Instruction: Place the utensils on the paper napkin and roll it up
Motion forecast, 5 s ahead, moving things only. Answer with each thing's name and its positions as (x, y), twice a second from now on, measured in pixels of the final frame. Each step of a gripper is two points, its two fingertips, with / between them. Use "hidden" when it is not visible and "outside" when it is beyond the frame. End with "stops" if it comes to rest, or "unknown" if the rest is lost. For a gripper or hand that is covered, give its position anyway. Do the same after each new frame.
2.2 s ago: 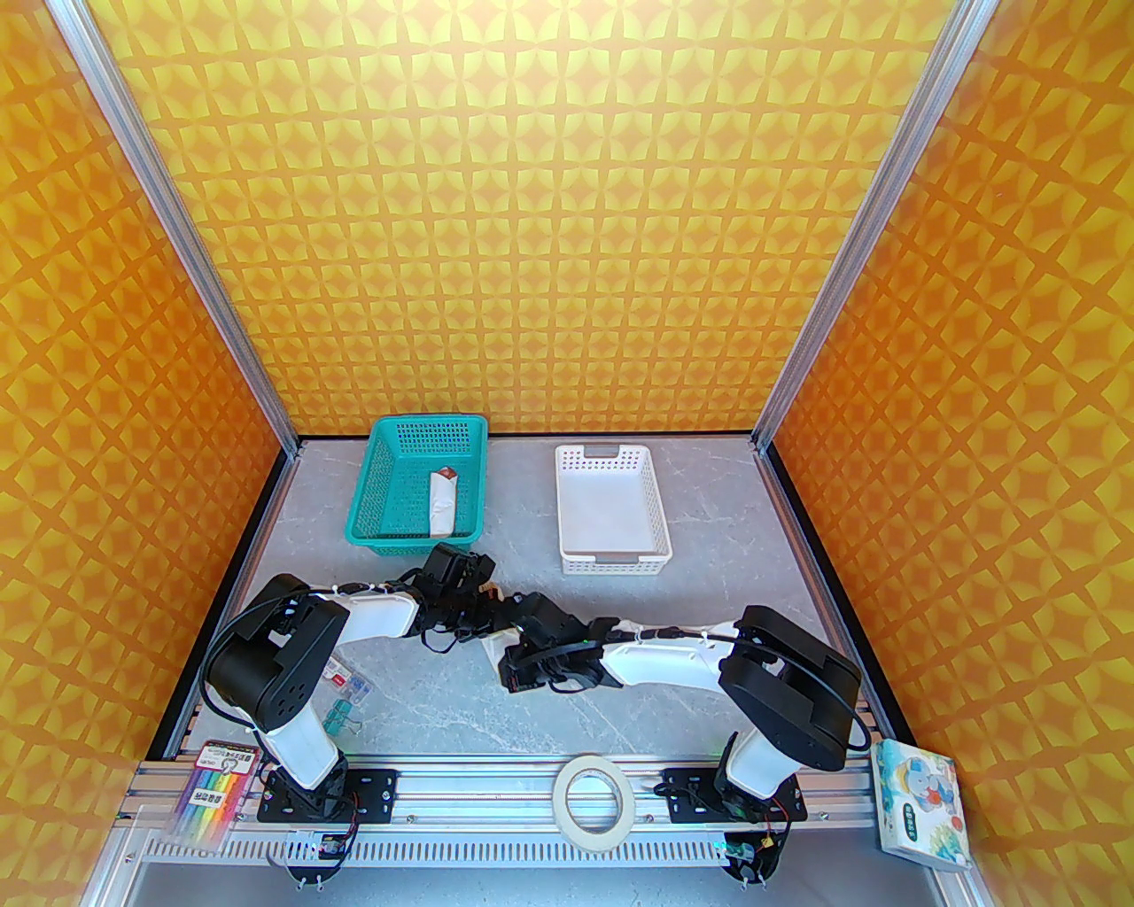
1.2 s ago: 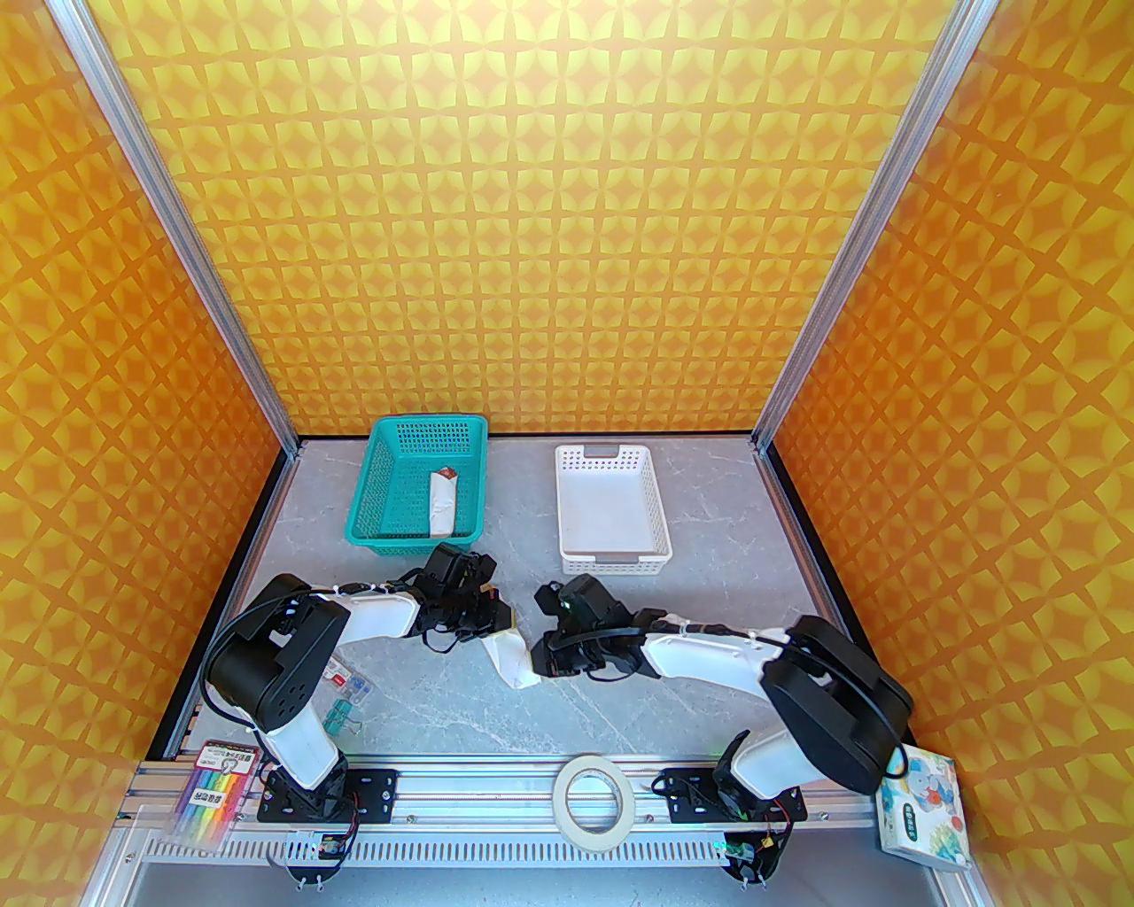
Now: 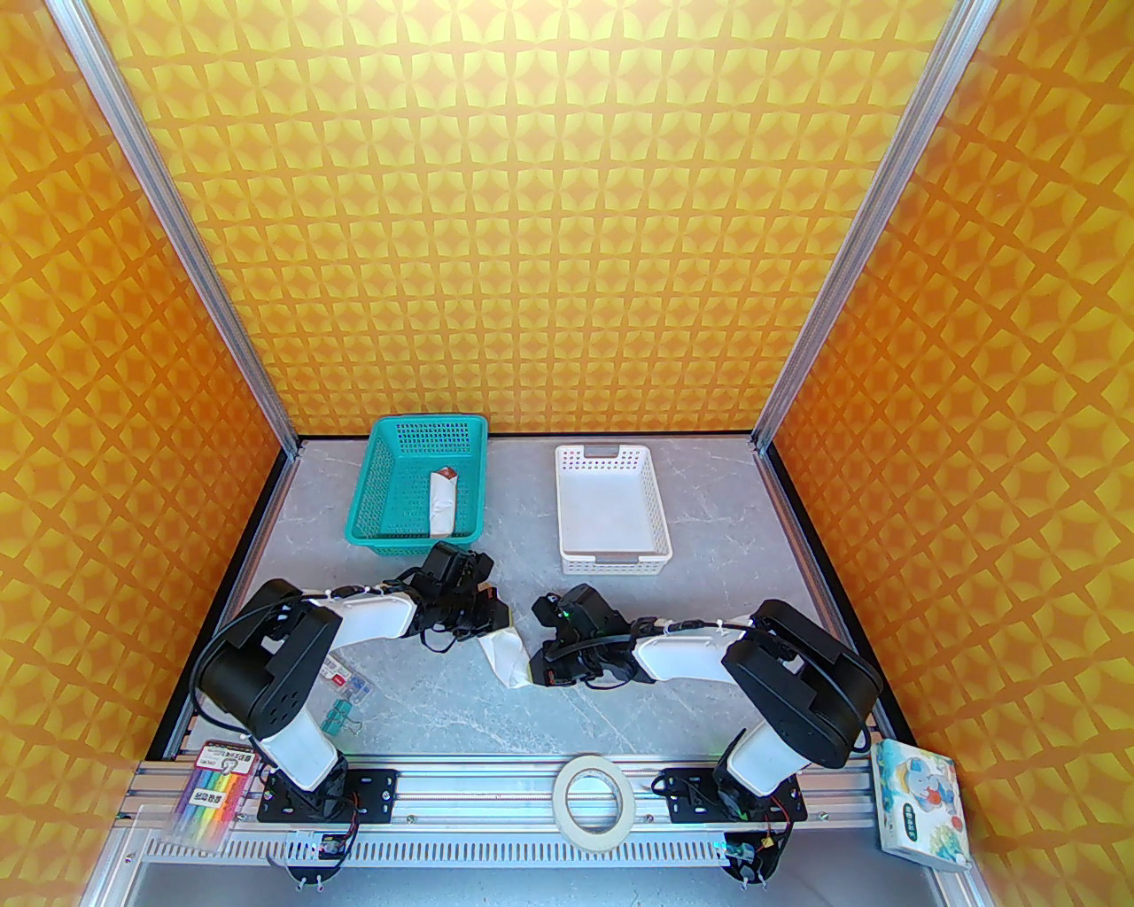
left gripper: (512, 618)/(507, 609) (514, 606)/(509, 599) (519, 606)/(514, 599) (523, 606)/(518, 599) (524, 606)/(519, 599) (524, 606)/(519, 599) (525, 605)/(519, 598) (524, 596)/(519, 589) (508, 572)/(503, 563) (508, 610)/(505, 602) (512, 615)/(508, 606)
right gripper: (532, 678)/(530, 666) (526, 675)/(525, 663) (526, 677)/(526, 666) (527, 674)/(527, 665) (529, 668)/(527, 657) stops

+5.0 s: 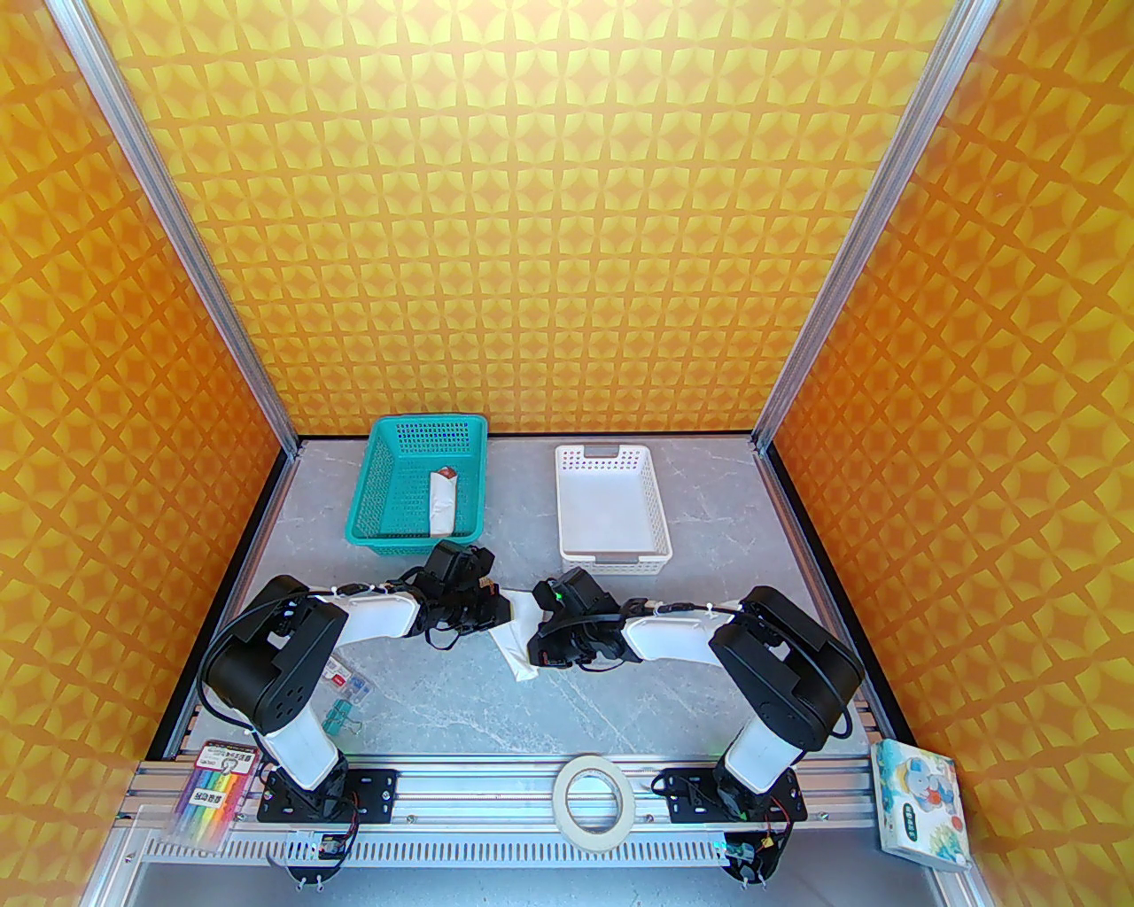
left gripper: (512, 615)/(508, 606) (514, 613)/(508, 604) (514, 613)/(508, 604) (514, 613)/(509, 604) (515, 614)/(510, 605) (516, 615)/(510, 606) (516, 614)/(510, 605) (516, 613)/(510, 604) (512, 601)/(507, 592) (503, 597)/(498, 587) (492, 629)/(491, 615)
right gripper: (530, 659)/(528, 648) (533, 654)/(531, 641) (536, 644)/(534, 632) (531, 650)/(530, 637) (535, 640)/(534, 628) (538, 633)/(536, 621) (531, 636)/(529, 624) (524, 639)/(522, 628) stops

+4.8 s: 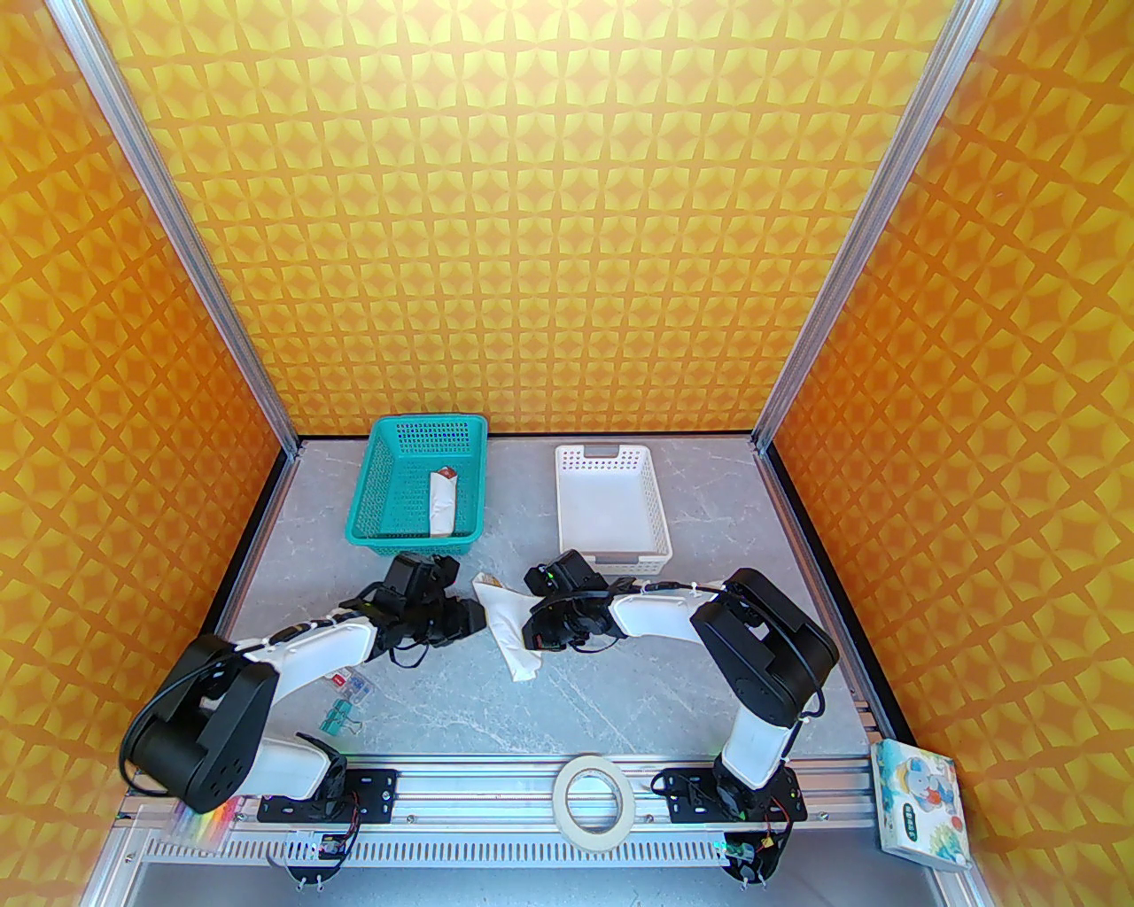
white paper napkin roll with utensils: (510, 624) (510, 624) (512, 624) (512, 624) (512, 624) (515, 622) (514, 596) (507, 550) (502, 504) (509, 495) (514, 491)
left gripper: (487, 624)/(482, 611) (500, 638)/(505, 622) (493, 644)/(509, 622) (488, 646)/(512, 623) (489, 647)/(512, 624) (503, 639)/(513, 625) (508, 611)/(509, 602) (504, 568)/(500, 562) (499, 529)/(495, 524) (507, 519)/(502, 514) (511, 516)/(506, 510)
right gripper: (523, 641)/(521, 631) (523, 641)/(521, 631) (523, 641)/(521, 631) (523, 641)/(521, 631) (523, 641)/(521, 631) (523, 641)/(521, 631) (536, 611)/(536, 601) (548, 573)/(550, 566) (545, 551)/(553, 540) (529, 550)/(549, 525) (523, 546)/(539, 527)

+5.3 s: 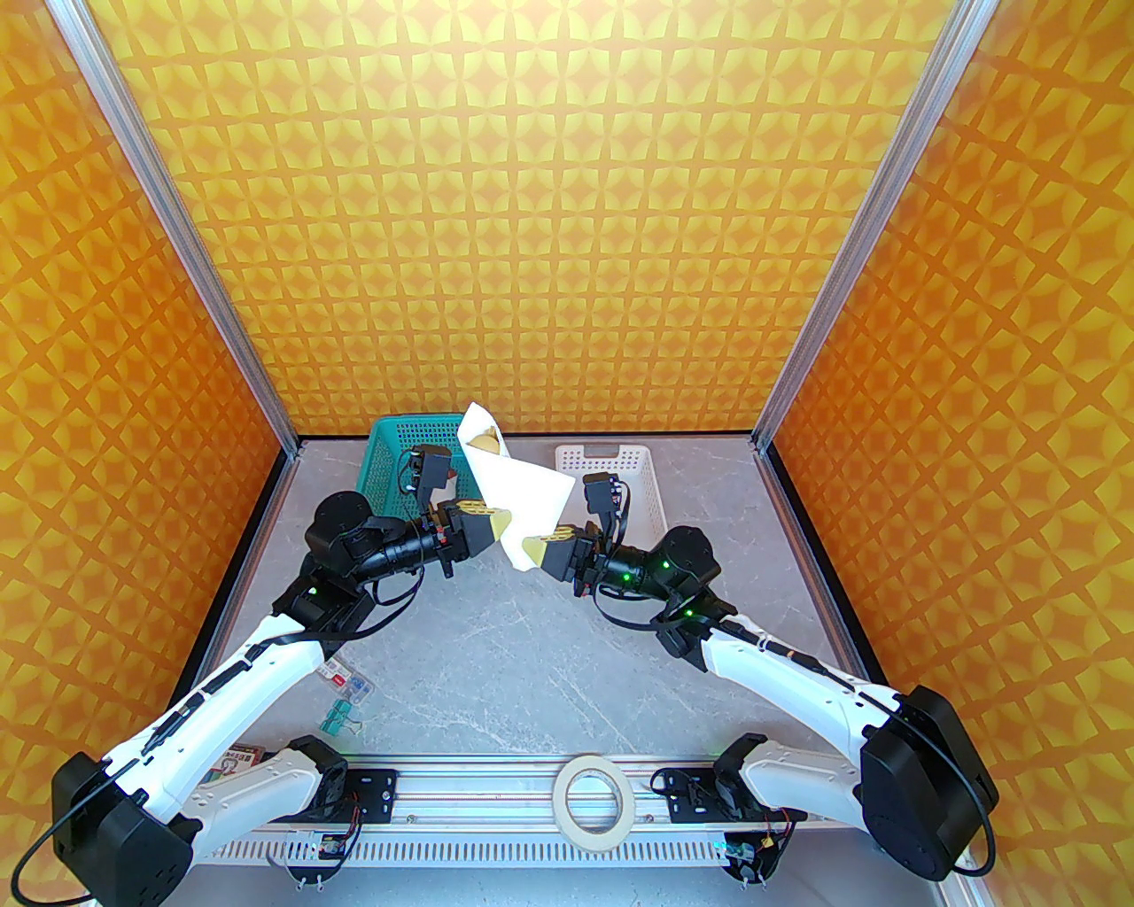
white paper napkin roll with utensils: (516, 491) (514, 489) (508, 483) (502, 476) stops
right gripper: (523, 542)/(530, 535) (523, 542)/(530, 535) (516, 538)/(523, 531) (509, 533)/(517, 527) (510, 531)/(520, 521) (539, 527)/(551, 495) (554, 486)/(559, 451) (548, 472)/(551, 456) (536, 464)/(539, 452) (523, 456)/(527, 448) (511, 450)/(514, 445)

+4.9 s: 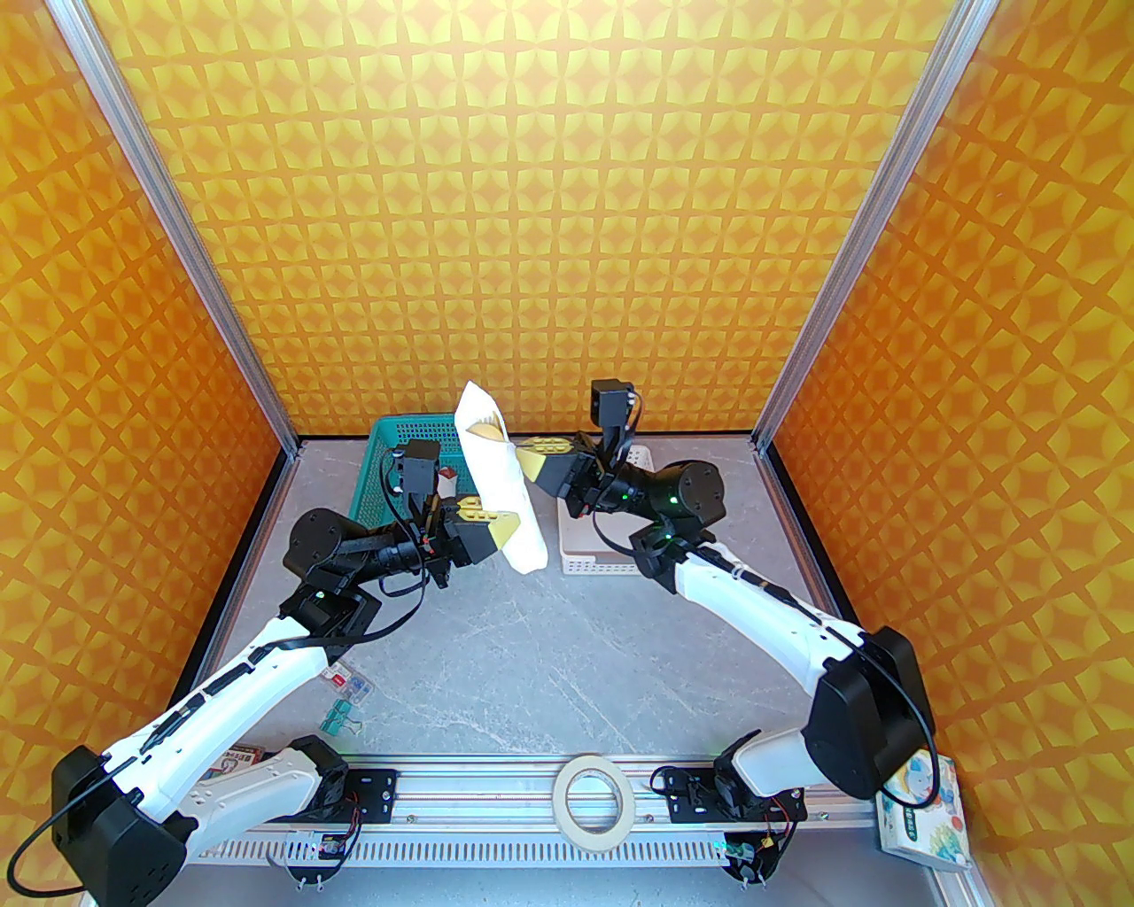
left gripper: (521, 517)/(514, 510) (523, 510)/(516, 505) (524, 513)/(517, 506) (525, 516)/(518, 508) (528, 515)/(521, 508) (521, 508)/(514, 502) (504, 500)/(498, 494) (502, 504)/(497, 498) (504, 505)/(499, 500) stops
right gripper: (514, 450)/(517, 445) (500, 452)/(503, 445) (497, 453)/(499, 445) (496, 456)/(498, 443) (502, 467)/(506, 447) (542, 496)/(555, 470) (565, 550)/(587, 500) (536, 599)/(558, 524) (507, 574)/(532, 510) (498, 565)/(525, 507) (495, 560)/(521, 507)

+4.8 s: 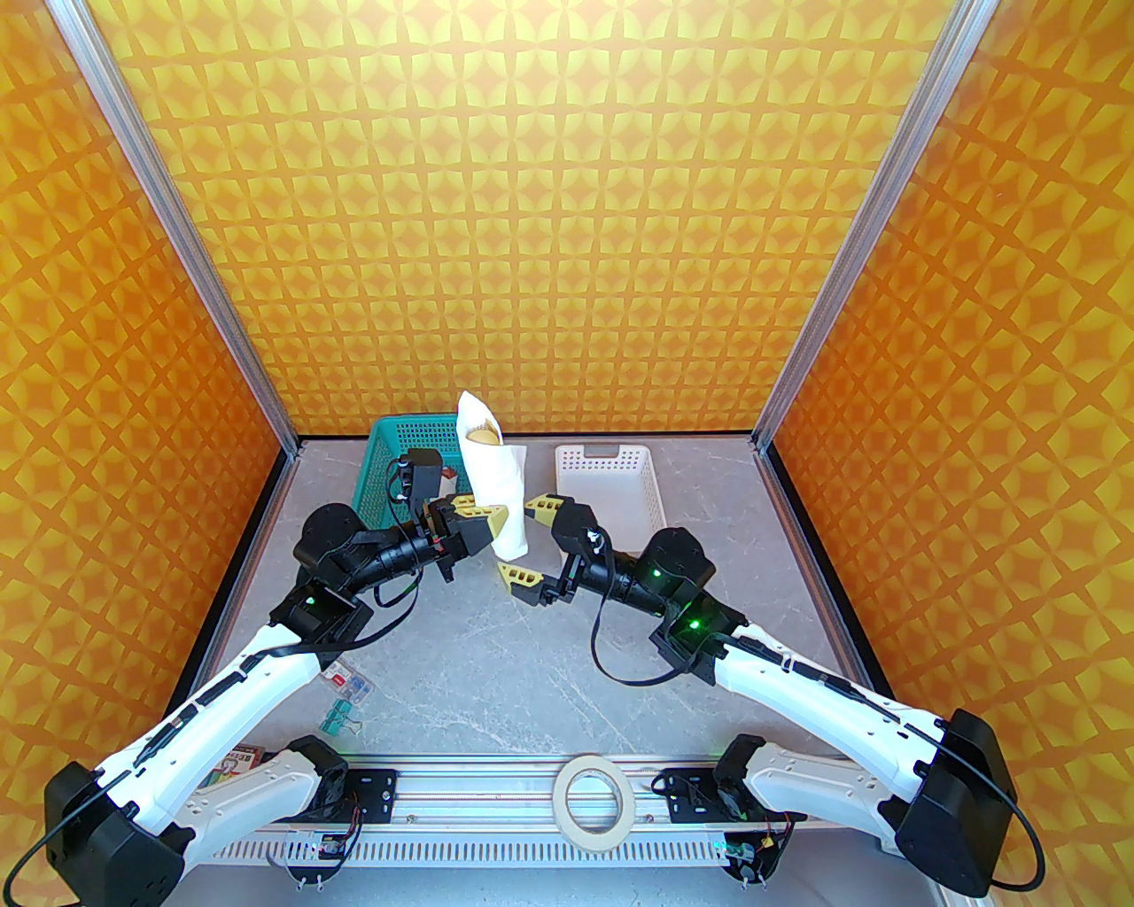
white paper napkin roll with utensils: (494, 477) (498, 477) (501, 477) (503, 478) (509, 472) (512, 473) (517, 470) (513, 471) stops
left gripper: (508, 510)/(503, 505) (514, 512)/(507, 507) (517, 514)/(510, 509) (519, 516)/(512, 510) (525, 516)/(518, 510) (528, 517)/(521, 510) (499, 522)/(489, 496) (496, 524)/(487, 483) (505, 521)/(496, 488) (515, 517)/(505, 495) (523, 514)/(512, 500)
right gripper: (496, 562)/(523, 507) (493, 558)/(519, 507) (492, 557)/(518, 512) (491, 556)/(517, 517) (497, 552)/(521, 519) (501, 545)/(516, 524) (505, 528)/(514, 520) (497, 529)/(508, 522) (495, 533)/(507, 523) stops

